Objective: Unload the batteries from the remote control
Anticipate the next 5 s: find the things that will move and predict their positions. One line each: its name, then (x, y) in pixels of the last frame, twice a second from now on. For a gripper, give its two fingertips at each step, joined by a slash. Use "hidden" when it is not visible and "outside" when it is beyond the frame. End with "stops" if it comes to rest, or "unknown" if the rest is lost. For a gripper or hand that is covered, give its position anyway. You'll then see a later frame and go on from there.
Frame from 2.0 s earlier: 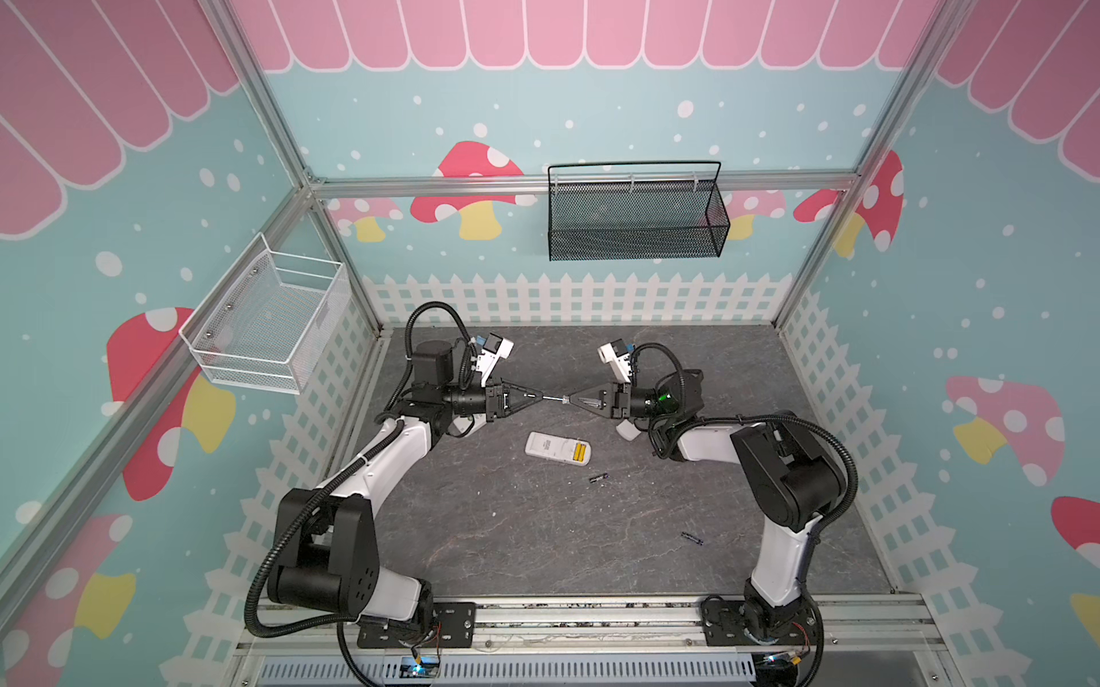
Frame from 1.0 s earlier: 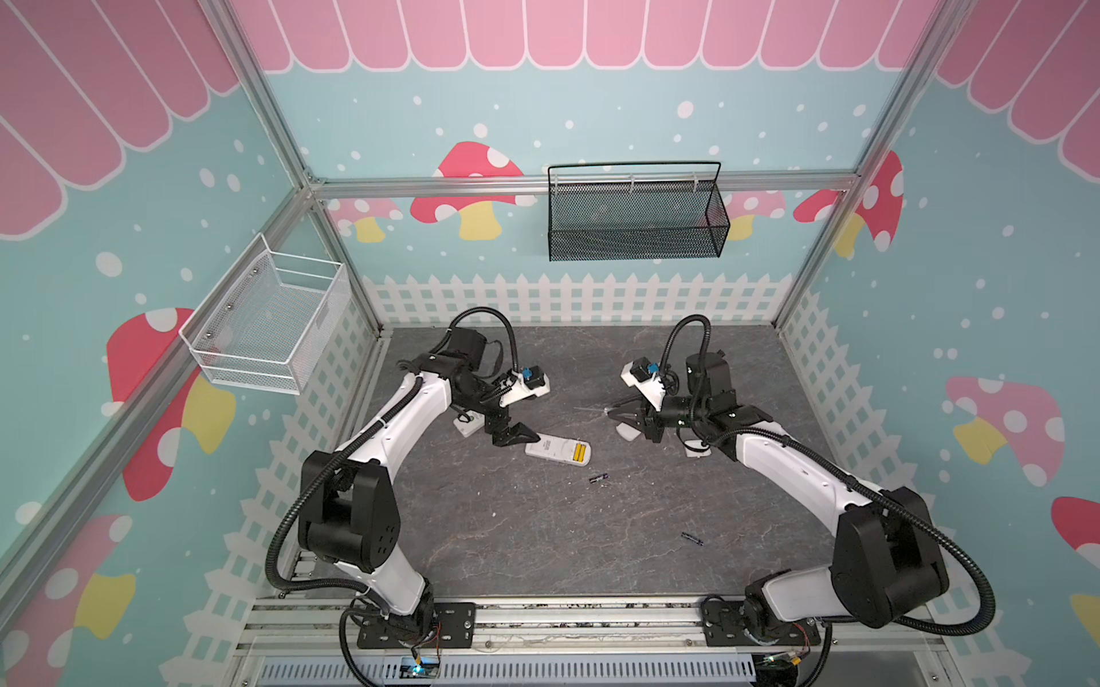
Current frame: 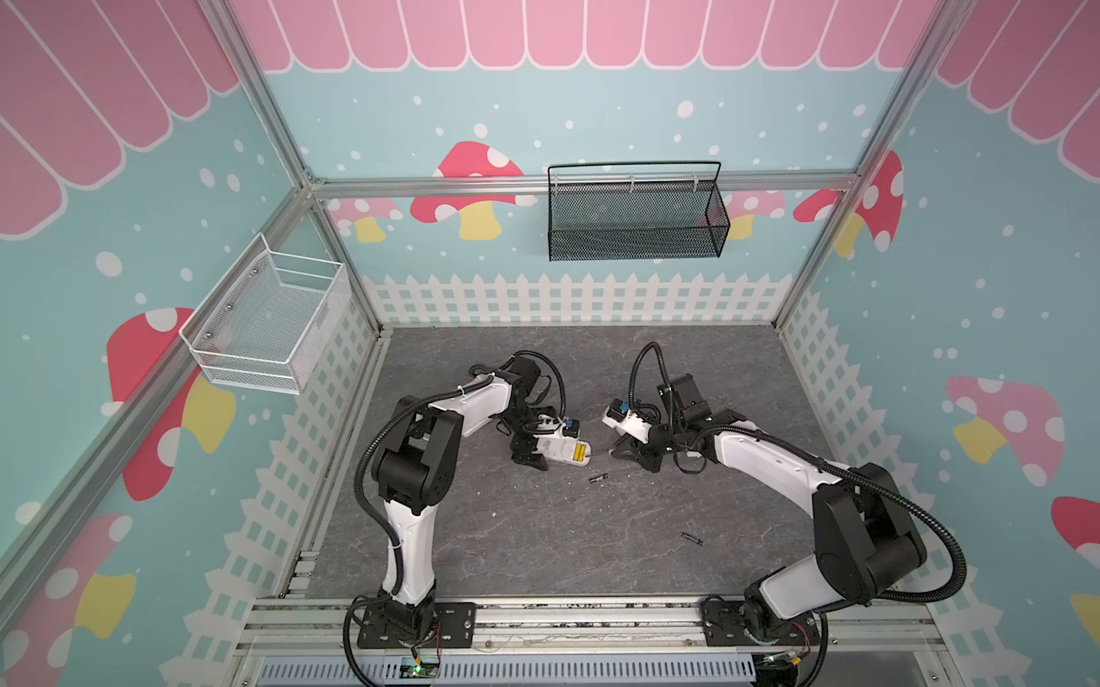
white remote control: (559, 448) (559, 449) (559, 450) (559, 450) (559, 450) (559, 450) (559, 450) (559, 450) (555, 445) (547, 407) (552, 399)
clear-handled screwdriver: (614, 452) (611, 450) (608, 449) (610, 451) (609, 453) (606, 459) (603, 469) (610, 460) (621, 447) (612, 417) (605, 412)
yellow battery: (583, 453) (583, 454) (583, 455) (583, 455) (583, 455) (583, 455) hidden (581, 453) (577, 448) (569, 407) (578, 414)
yellow battery: (577, 452) (577, 453) (577, 453) (577, 453) (577, 453) (577, 453) hidden (577, 453) (572, 448) (564, 407) (570, 403)
left gripper: (547, 469)/(552, 436) (547, 465)/(552, 438) (547, 462)/(552, 440) (547, 462)/(552, 440) (547, 462)/(552, 440) (547, 462)/(552, 440) (547, 462)/(552, 440) (547, 462)/(552, 440) (543, 457)/(548, 435) (543, 419)/(543, 397) (547, 410)/(548, 389)
right gripper: (610, 455)/(612, 448) (606, 453)/(609, 446) (603, 454)/(607, 447) (605, 457)/(608, 450) (602, 458)/(605, 451) (601, 463)/(604, 456) (605, 477)/(608, 469) (608, 465)/(612, 459) (622, 452)/(626, 445) (608, 419)/(614, 414) (600, 414)/(605, 408)

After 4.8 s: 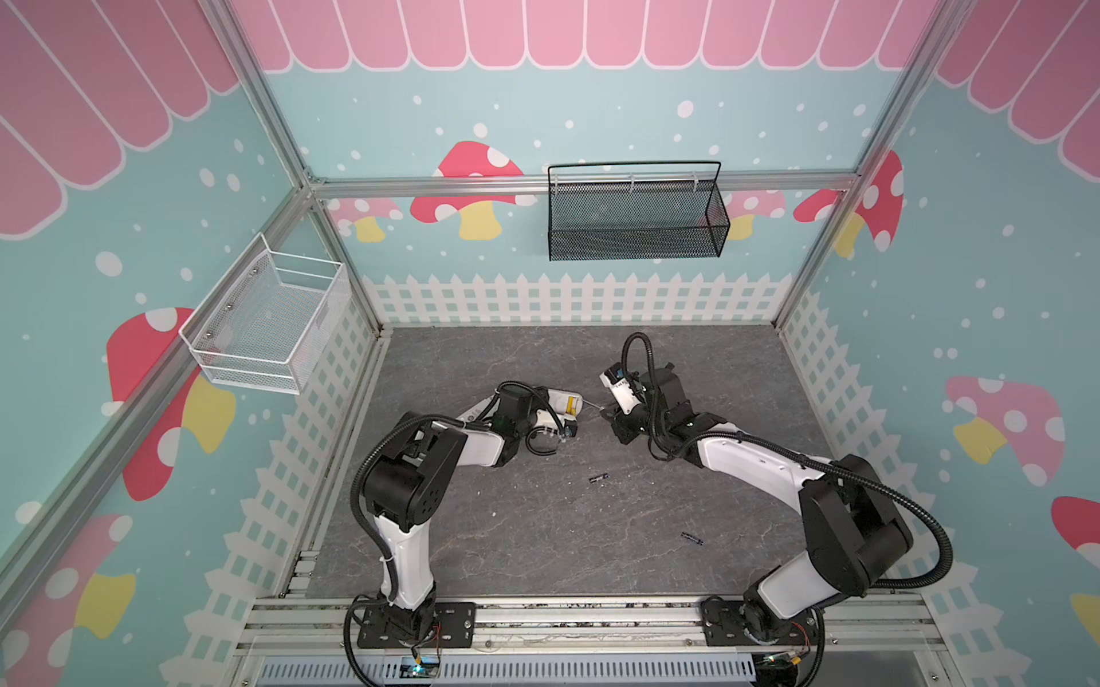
white remote control: (552, 400) (552, 398) (548, 373) (542, 424) (535, 456) (529, 472) (526, 476) stops
clear-handled screwdriver: (607, 412) (603, 412) (629, 400) (628, 406) (628, 416) (629, 426) (629, 425) (626, 431) (617, 441) (607, 446) (600, 455)
yellow battery: (574, 405) (584, 428) (595, 428) (601, 429) stops
yellow battery: (569, 404) (571, 402) (562, 366) (558, 417) (552, 448) (547, 463) (547, 465) hidden hidden hidden hidden
left gripper: (547, 410)/(548, 390) (547, 409)/(548, 388) (547, 383)/(538, 364) (537, 439)/(527, 419) (529, 473)/(519, 452) (526, 488)/(515, 467) (539, 483)/(529, 464) (554, 477)/(544, 463) (553, 483)/(543, 472) stops
right gripper: (602, 414)/(607, 409) (596, 414)/(602, 407) (627, 404)/(631, 398) (626, 410)/(630, 403) (626, 420)/(630, 413) (627, 430)/(631, 424) (628, 428)/(631, 423) (627, 435)/(630, 430) (619, 444)/(620, 439) (608, 449)/(610, 444) (602, 459)/(603, 453)

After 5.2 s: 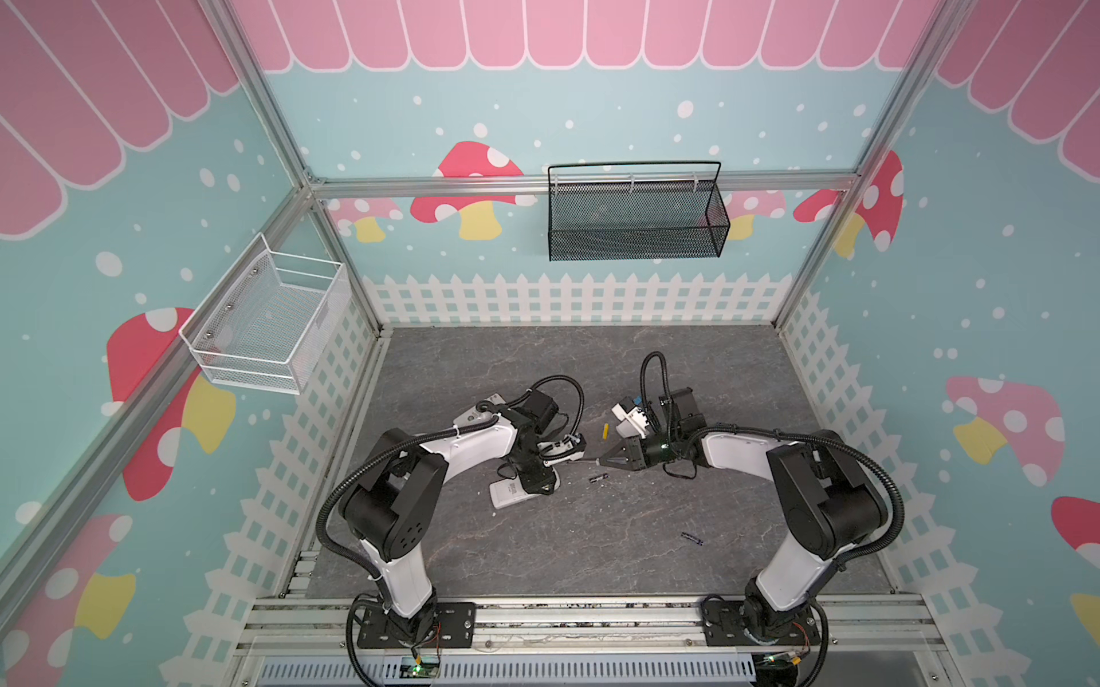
clear-handled screwdriver: (598, 460) (590, 472) (585, 479) stops
right gripper: (600, 464)/(600, 457) (591, 475)/(591, 468) (587, 482)/(587, 475) (584, 481)/(584, 474) (582, 483)/(582, 476) (577, 483)/(577, 476) (581, 483)/(580, 476) stops

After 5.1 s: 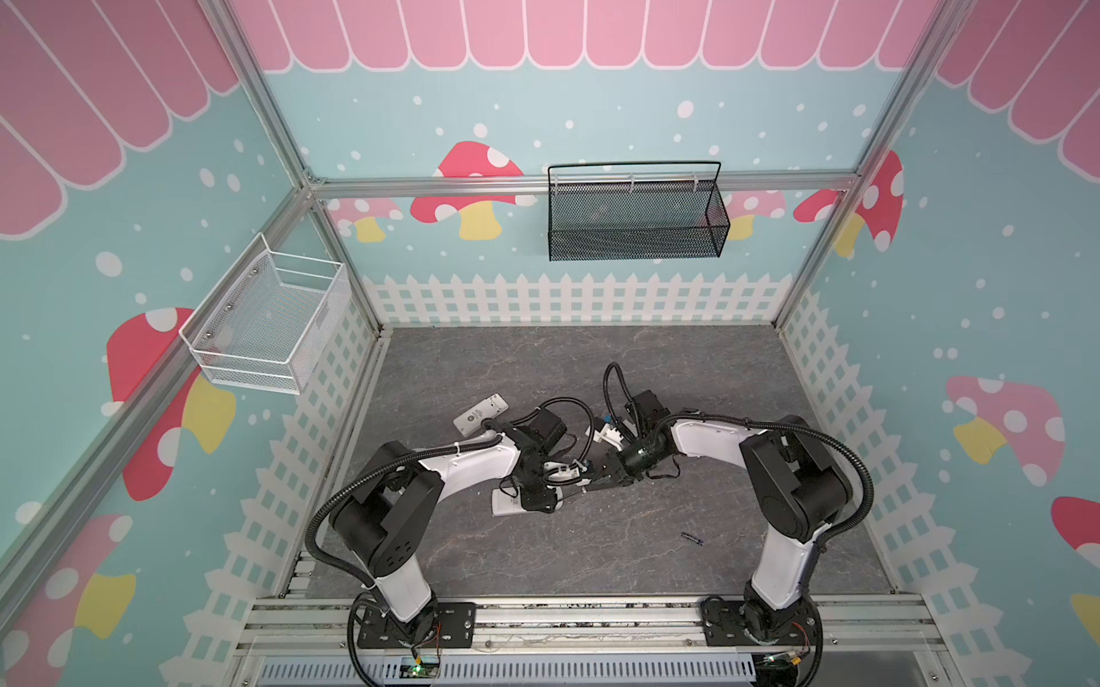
clear-handled screwdriver: (583, 486) (581, 488) (580, 489) (579, 491) (580, 489) (580, 485) (581, 482) (585, 478) (603, 461) (636, 455) (643, 462)
yellow battery: hidden hidden hidden hidden hidden hidden hidden (552, 491) hidden (569, 470) (577, 467)
left gripper: (550, 510)/(550, 493) (550, 510)/(550, 493) (549, 509)/(549, 493) (548, 509)/(548, 493) (549, 505)/(549, 491) (549, 502)/(551, 488) (550, 497)/(552, 485) (547, 489)/(551, 479) (550, 476)/(557, 468) (562, 468)/(572, 459) (554, 466)/(569, 455)
right gripper: (584, 489)/(584, 483) (583, 491)/(583, 484) (581, 493)/(581, 486) (580, 494)/(580, 487) (580, 492)/(580, 485) (580, 489)/(580, 482) (581, 486)/(581, 479) (585, 482)/(585, 475) (605, 464)/(605, 458) (637, 458)/(637, 453) (644, 465)/(644, 459)

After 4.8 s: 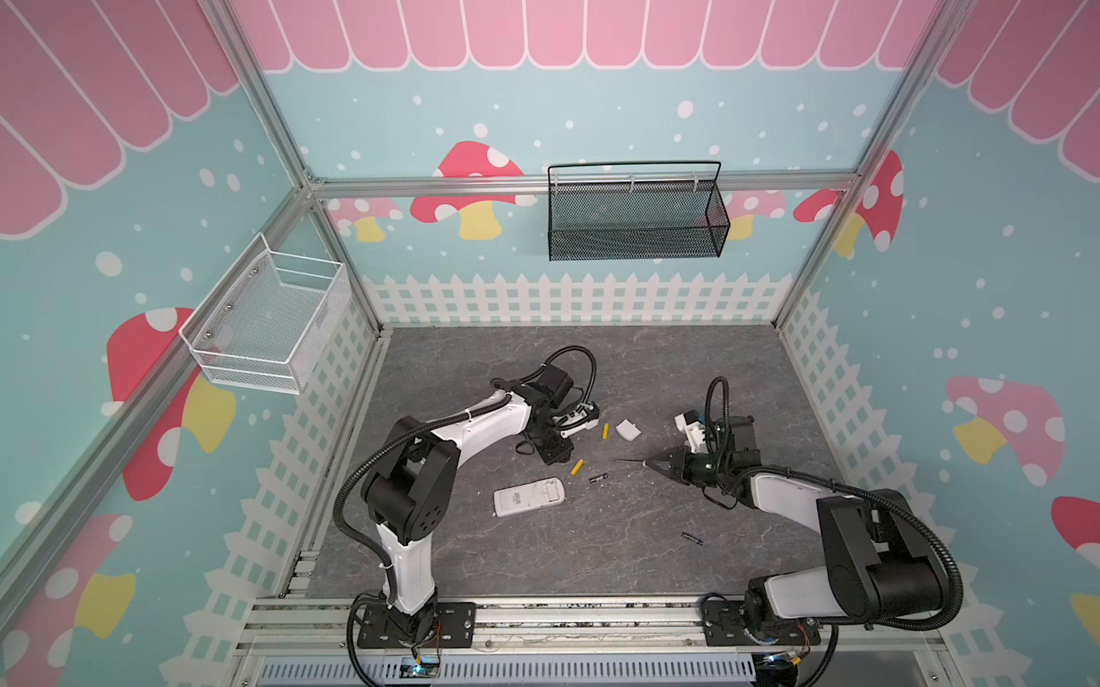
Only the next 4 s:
left gripper: (557, 464)/(571, 453) (550, 469)/(566, 457) (503, 445)/(517, 426) (478, 435)/(488, 413) (476, 441)/(486, 414) (476, 438)/(485, 407) (473, 441)/(476, 409) stops
right gripper: (644, 464)/(644, 459) (644, 467)/(644, 460) (649, 464)/(649, 457) (662, 462)/(666, 452) (678, 452)/(676, 436) (698, 448)/(691, 423) (706, 451)/(704, 420) stops

